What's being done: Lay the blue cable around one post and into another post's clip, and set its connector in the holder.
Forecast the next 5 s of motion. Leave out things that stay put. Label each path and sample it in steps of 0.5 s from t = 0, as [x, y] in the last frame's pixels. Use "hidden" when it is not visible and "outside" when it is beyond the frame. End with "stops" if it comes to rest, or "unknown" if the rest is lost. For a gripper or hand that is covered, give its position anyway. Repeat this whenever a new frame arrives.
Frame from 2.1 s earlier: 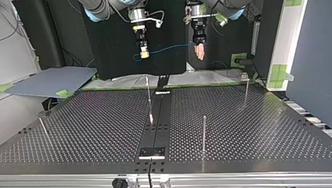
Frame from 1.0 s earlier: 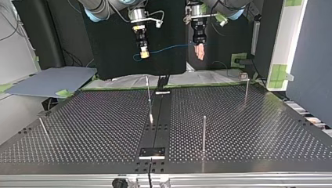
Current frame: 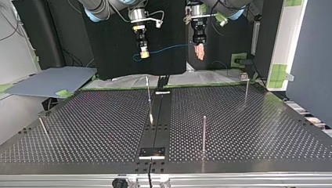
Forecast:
blue cable: [179, 46] [179, 46] [179, 46] [179, 46] [179, 46] [179, 46] [179, 46] [180, 44] [182, 39] [182, 35] [176, 43]
robot's left gripper: [200, 51] [200, 51] [200, 51] [200, 51] [200, 51] [200, 51] [199, 51] [200, 51] [198, 39] [195, 36] [185, 44]
robot's right gripper: [145, 54] [145, 54] [145, 54] [145, 54] [145, 54] [145, 54] [145, 55] [145, 55] [153, 50] [153, 46] [150, 51]

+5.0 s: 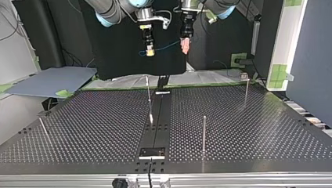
blue cable: [176, 43] [177, 50] [177, 58] [179, 65] [182, 70] [185, 80] [187, 89] [188, 97] [188, 105] [189, 114] [188, 120]
robot's left gripper: [185, 44] [185, 55] [191, 63] [201, 67] [213, 75] [225, 87] [233, 101] [239, 109] [241, 122] [244, 131] [243, 136]
robot's right gripper: [150, 51] [145, 61] [138, 71] [138, 74] [142, 78] [143, 87] [143, 93] [140, 101] [138, 107] [136, 116] [134, 124]

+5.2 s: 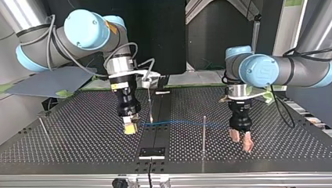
blue cable: [188, 122] [188, 122] [185, 123] [181, 122] [178, 121] [177, 118] [175, 114] [174, 111] stops
robot's left gripper: [241, 137] [242, 137] [237, 134] [233, 133] [231, 132] stops
robot's right gripper: [132, 125] [129, 125] [123, 119] [114, 108] [105, 100] [105, 84] [109, 65] [107, 57] [103, 57] [106, 61] [108, 54]

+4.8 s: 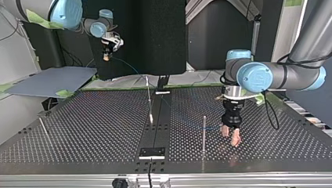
blue cable: [172, 109] [173, 108] [172, 108] [172, 108] [178, 105] [184, 101] [183, 101] stops
robot's left gripper: [230, 132] [230, 132] [230, 132] [230, 132] [230, 132] [229, 132] [229, 131] [224, 130] [217, 125] [226, 128] [222, 120]
robot's right gripper: [108, 57] [107, 53] [101, 59] [95, 66] [105, 65] [117, 64] [110, 64] [104, 64] stops

